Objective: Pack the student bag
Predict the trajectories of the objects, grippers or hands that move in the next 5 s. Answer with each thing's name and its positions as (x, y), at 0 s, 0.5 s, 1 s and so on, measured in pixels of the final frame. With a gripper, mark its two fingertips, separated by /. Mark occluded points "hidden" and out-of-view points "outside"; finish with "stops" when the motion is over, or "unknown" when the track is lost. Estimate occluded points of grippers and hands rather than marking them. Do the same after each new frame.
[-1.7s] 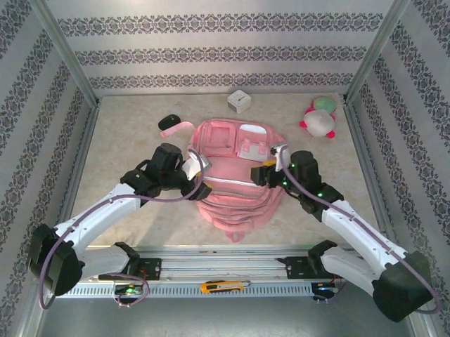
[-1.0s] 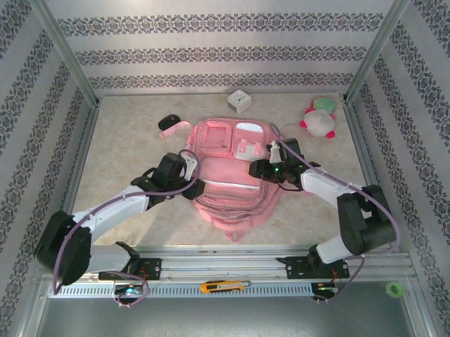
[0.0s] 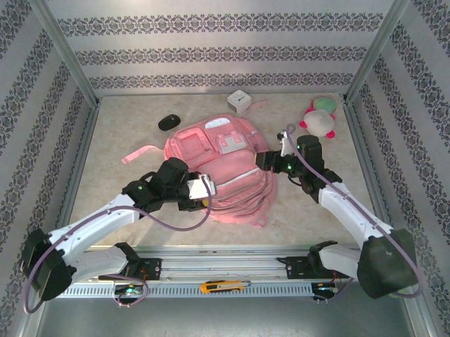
robot's left gripper: (204, 183)/(207, 201) (213, 187)/(210, 204) (215, 193)/(215, 193) (217, 192)/(217, 193) (217, 192)/(217, 192) (217, 191)/(217, 191) (217, 191)/(217, 191) (216, 192)/(216, 192) (214, 188)/(214, 188) (213, 182)/(215, 197) (228, 189)/(229, 193)
robot's right gripper: (255, 156)/(264, 154) (250, 174)/(259, 169) (242, 191)/(250, 184) (231, 203)/(238, 194) (226, 204)/(230, 198) (233, 195)/(233, 195) (232, 198)/(232, 198) (225, 199)/(227, 196) (242, 191)/(242, 191) (241, 196)/(241, 196) (241, 195)/(241, 195)

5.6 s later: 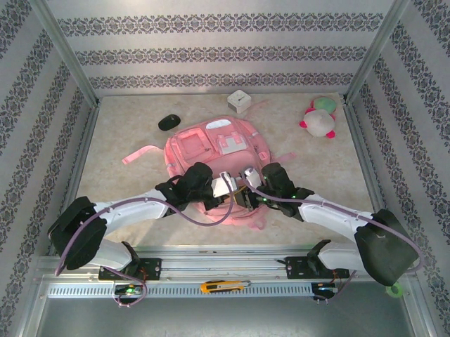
pink backpack: (222, 168) (214, 176) (211, 178) (208, 179) (206, 180) (204, 182) (202, 182) (201, 181) (207, 176) (212, 173) (213, 173)
robot's left gripper: (229, 191)/(230, 192) (215, 188)/(215, 190) (216, 187)/(219, 202) (226, 190)/(227, 192) (204, 189)/(205, 196) (223, 177)/(229, 195) (202, 166)/(217, 181) (153, 187)/(166, 181) (168, 180)/(177, 175) (165, 150)/(179, 156) (208, 187)/(209, 206)
robot's right gripper: (233, 196)/(235, 195) (246, 190)/(246, 190) (237, 196)/(238, 196) (237, 197)/(237, 197) (234, 187)/(234, 187) (234, 188)/(234, 188) (231, 187)/(231, 187) (231, 192)/(231, 192) (222, 202)/(222, 202) (224, 199)/(224, 199) (224, 198)/(224, 198)

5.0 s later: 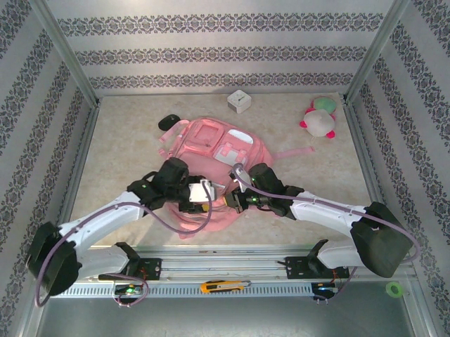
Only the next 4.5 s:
robot's left gripper: (208, 187)/(208, 205) (216, 190)/(216, 191) (213, 182)/(215, 194) (158, 151)/(177, 153) (177, 181)/(186, 180) (173, 170)/(189, 169) (130, 155)/(158, 154) (130, 168)/(155, 169) (128, 154)/(153, 153) (129, 157)/(154, 156)
robot's right gripper: (224, 198)/(224, 198) (234, 188)/(235, 188) (237, 185)/(245, 183) (240, 180)/(253, 183) (234, 182)/(245, 186) (248, 160)/(260, 164) (280, 155)/(302, 159) (283, 158)/(306, 156) (290, 155)/(314, 155) (290, 154)/(314, 153)

